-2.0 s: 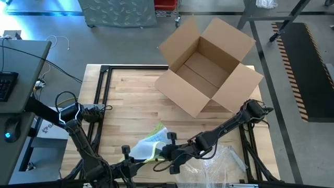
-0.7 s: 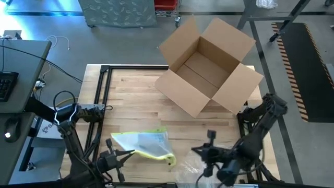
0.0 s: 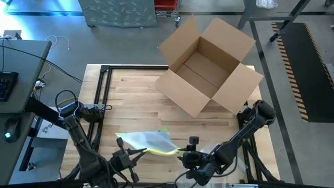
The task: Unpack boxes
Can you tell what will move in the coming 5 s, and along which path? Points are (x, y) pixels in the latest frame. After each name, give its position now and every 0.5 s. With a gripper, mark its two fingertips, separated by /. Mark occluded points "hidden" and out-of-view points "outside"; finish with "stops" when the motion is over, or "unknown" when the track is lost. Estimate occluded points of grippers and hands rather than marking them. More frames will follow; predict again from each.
translucent zipper pouch with yellow-green trim: (151, 143) (154, 139) (160, 142) (159, 146) (162, 147) (164, 146) (164, 147) (157, 146) (154, 141) (152, 138) (132, 127)
robot's left gripper: (148, 149)/(148, 149) (152, 149)/(152, 149) (148, 145)/(149, 146) (137, 132)/(141, 140) (158, 138)/(161, 147) (169, 139)/(172, 148) (168, 147)/(169, 148) (159, 147)/(159, 147) (146, 129)/(146, 129) (161, 140)/(161, 140) (134, 137)/(134, 137)
robot's right gripper: (178, 157)/(178, 151) (181, 151)/(182, 146) (185, 148)/(185, 148) (180, 143)/(180, 143) (171, 143)/(171, 143) (172, 141)/(172, 141) (177, 145)/(177, 145) (197, 146)/(197, 146) (206, 152)/(207, 147) (206, 157)/(208, 148) (204, 156)/(207, 148)

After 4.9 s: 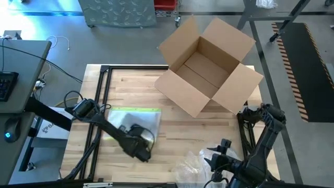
translucent zipper pouch with yellow-green trim: (131, 126) (135, 132) (134, 135) stops
cardboard box: (208, 68) (208, 68) (208, 68) (208, 68) (208, 69) (208, 72) (201, 76) (187, 80) (191, 81) (179, 90) (192, 97)
robot's left gripper: (134, 133)/(134, 133) (144, 145)/(146, 147) (168, 135)/(169, 141) (185, 110)/(180, 117) (189, 100)/(186, 106) (191, 99)/(191, 100) (169, 73)/(169, 73) (147, 72)/(147, 72) (155, 67)/(155, 67) (138, 74)/(138, 74) (156, 85)/(156, 85)
robot's right gripper: (205, 157)/(207, 148) (205, 163)/(207, 154) (210, 156)/(212, 149) (212, 156)/(214, 150) (211, 155)/(213, 149) (211, 156)/(213, 150) (210, 160)/(212, 153) (211, 162)/(213, 154) (210, 160)/(211, 153) stops

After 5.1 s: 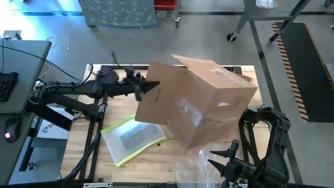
cardboard box: (198, 99) (179, 70) (197, 77) (181, 83) (168, 76) (154, 70) (171, 64) (197, 55) (194, 63) (197, 70) (204, 78)
robot's left gripper: (159, 83)/(159, 83) (142, 69)/(142, 69) (158, 72)/(158, 72) (152, 72)/(152, 72) (144, 64)/(144, 64) (142, 56)/(142, 56) (175, 49)/(175, 49) (174, 37)/(174, 37) (183, 48)/(183, 48) (184, 50)/(184, 50) (194, 61)/(194, 61)
robot's right gripper: (209, 158)/(211, 151) (209, 158)/(210, 151) (207, 156)/(209, 150) (208, 136)/(211, 129) (211, 120)/(214, 113) (218, 110)/(221, 105) (212, 111)/(216, 106) (211, 111)/(215, 107) (193, 119)/(198, 115) (179, 129)/(186, 119) (201, 133)/(208, 122)

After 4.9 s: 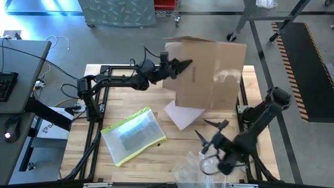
cardboard box: (205, 79) (200, 75) (196, 71) (195, 72) (207, 71) (203, 60) (187, 69) (174, 72) (165, 68) (176, 66) (193, 63)
robot's left gripper: (191, 58)/(191, 58) (203, 65)/(203, 65) (186, 64)/(186, 64) (173, 65)/(173, 65) (207, 61)/(207, 61) (169, 53)/(169, 53) (162, 61)/(162, 61) (145, 52)/(145, 52) (144, 62)/(145, 62) (162, 48)/(162, 48) (186, 45)/(186, 45)
robot's right gripper: (195, 130)/(203, 120) (216, 133)/(222, 121) (214, 137)/(218, 125) (205, 119)/(211, 110) (217, 104)/(223, 95) (222, 107)/(227, 97) (220, 95)/(227, 89) (229, 83)/(237, 79) (225, 88)/(232, 83) (227, 87)/(235, 85) (233, 85)/(241, 82)

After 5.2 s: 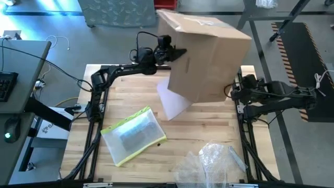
cardboard box: (200, 62) (185, 82) (203, 91) (214, 97) (215, 92) (208, 82) (194, 84) (184, 91) (175, 100) (166, 107) (163, 109)
robot's left gripper: (186, 50)/(186, 50) (171, 62)/(171, 62) (175, 75)/(174, 75) (181, 80)/(181, 80) (182, 60)/(182, 60) (191, 48)/(191, 48) (163, 61)/(163, 61) (149, 77)/(149, 77) (139, 88)/(139, 88) (131, 81)/(132, 83) (134, 59)/(137, 63)
robot's right gripper: (233, 85)/(241, 81) (212, 90)/(218, 87) (205, 91)/(208, 89) (202, 89)/(205, 88) (210, 90)/(209, 86) (207, 98)/(207, 94) (205, 102)/(205, 99) (203, 104)/(205, 103) (210, 98)/(214, 96) (212, 97)/(218, 94) (211, 101)/(216, 97)

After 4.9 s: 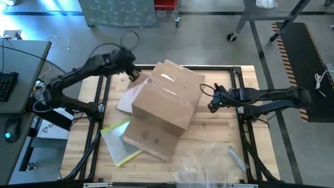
gray utility knife: (238, 159) (238, 159) (238, 159) (238, 159) (239, 160) (240, 161) (232, 152) (215, 132) (208, 131) (201, 134) (193, 137)
robot's left gripper: (130, 62)/(133, 66) (149, 79)/(150, 81) (146, 81)/(148, 84) (153, 83)/(154, 86) (165, 110)/(166, 113) (167, 115)/(168, 118) (172, 120)/(173, 123) (183, 124)/(184, 127) (195, 130)/(194, 138) (200, 137)/(198, 144) (198, 143)/(197, 145)
robot's right gripper: (211, 101)/(217, 97) (205, 108)/(208, 102) (212, 125)/(212, 118) (230, 148)/(234, 142) (229, 154)/(233, 148) (228, 154)/(232, 149) (220, 139)/(221, 138) (209, 119)/(210, 118) (210, 127)/(211, 125) (201, 129)/(201, 128) (200, 131)/(201, 129)

